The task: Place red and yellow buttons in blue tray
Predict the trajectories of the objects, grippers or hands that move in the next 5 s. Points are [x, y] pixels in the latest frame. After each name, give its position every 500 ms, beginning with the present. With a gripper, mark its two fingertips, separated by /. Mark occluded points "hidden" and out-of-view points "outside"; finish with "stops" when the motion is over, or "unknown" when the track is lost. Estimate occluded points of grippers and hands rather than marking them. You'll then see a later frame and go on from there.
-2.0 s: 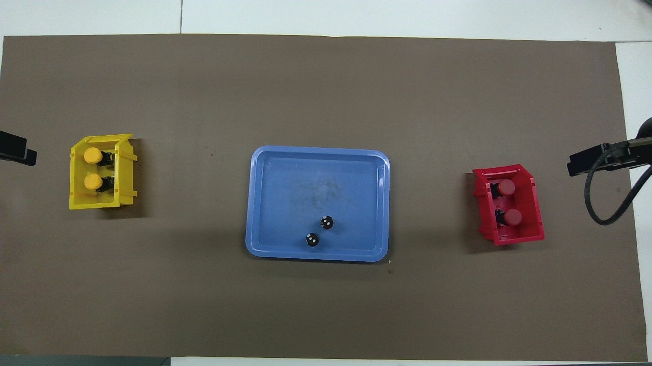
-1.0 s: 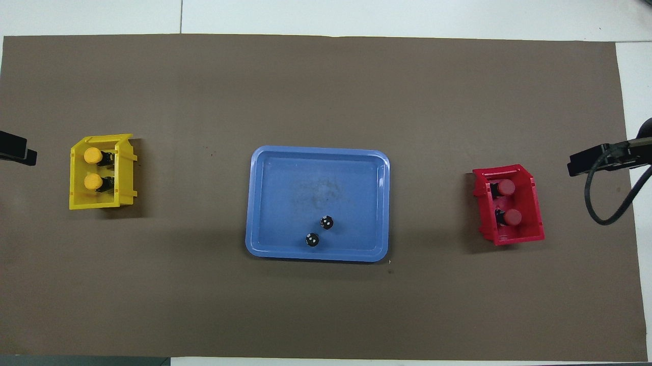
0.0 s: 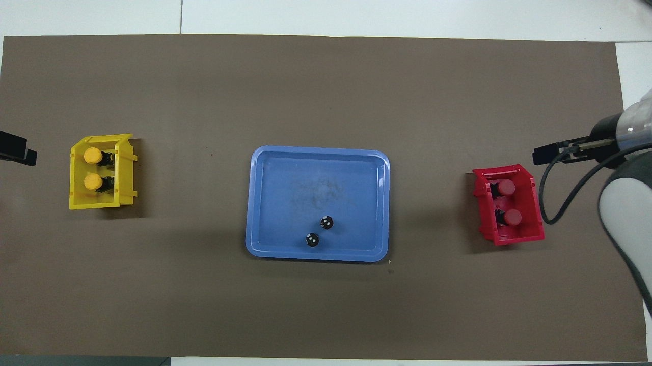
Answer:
red push button: [503, 188] [503, 188] [503, 188] hidden hidden [407, 150] hidden hidden hidden [328, 182] [328, 182]
yellow push button: [98, 157] [98, 157] [98, 157] [98, 157] [98, 157] [98, 157] [98, 157] [98, 157] [98, 157] [98, 156] [96, 137]
robot's left gripper: [28, 158]/outside [28, 158]/outside [28, 157]/outside [28, 157]/outside [29, 157]/outside [29, 158]/outside [33, 153]/outside [86, 154]/[55, 157] [101, 148]/[72, 150] [102, 155]/[85, 156] [72, 134]/[54, 136]
robot's right gripper: [581, 151]/[538, 157] [528, 167]/[499, 170] [519, 176]/[494, 179] [515, 182]/[491, 184] [514, 181]/[498, 183] [469, 137]/[450, 139] [362, 156]/[344, 155] [336, 173]/[319, 172] [340, 176]/[320, 176] [428, 136]/[387, 138] [535, 185]/[498, 189]

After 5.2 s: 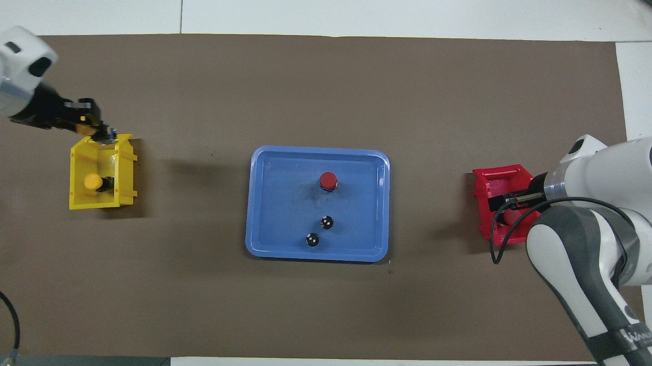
red push button: [509, 217] [509, 217] hidden hidden [513, 208] [493, 184] [439, 165] hidden hidden [363, 185] [363, 185]
yellow push button: [96, 131] [241, 159] [297, 183] stops
yellow push button: [98, 182] hidden [98, 182] [98, 182] [98, 182] [98, 182] [98, 182] [98, 182] [96, 179] [122, 170] [217, 165]
robot's left gripper: [99, 126]/[80, 128] [264, 157]/[247, 157] [301, 177]/[284, 178] [306, 170]/[281, 172] [234, 149]/[192, 155] [81, 150]/[33, 152] [88, 167]/[56, 169] [97, 171]/[68, 173] [105, 180]/[85, 181] [78, 156]/[59, 157] [223, 156]/[205, 158]
robot's right gripper: [528, 199]/[493, 204] [532, 205]/[505, 212] [527, 209]/[502, 216] [520, 215]/[501, 220] [523, 209]/[508, 213] [515, 177]/[497, 181] [399, 162]/[381, 162] [377, 177]/[361, 178] [372, 185]/[355, 186] [438, 150]/[394, 146] [572, 146]/[518, 142]

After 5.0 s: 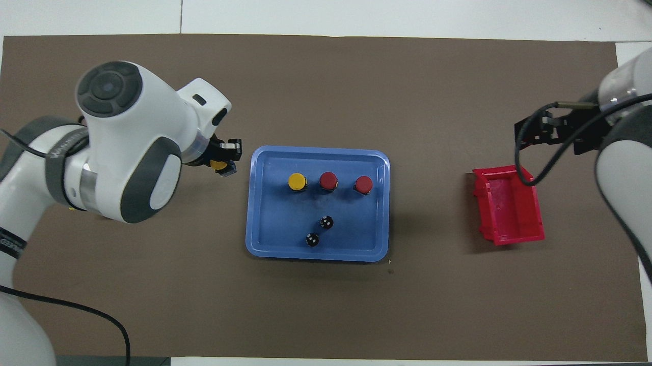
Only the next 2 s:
yellow push button: [221, 165] [261, 182] [268, 187] stops
robot's left gripper: [227, 157]/[209, 159] [272, 179]/[255, 180] [274, 181]/[258, 183] [265, 168]/[223, 173] [142, 153]/[93, 157]
robot's right gripper: [578, 147]/[523, 144] outside/[613, 158] outside/[599, 156] stops

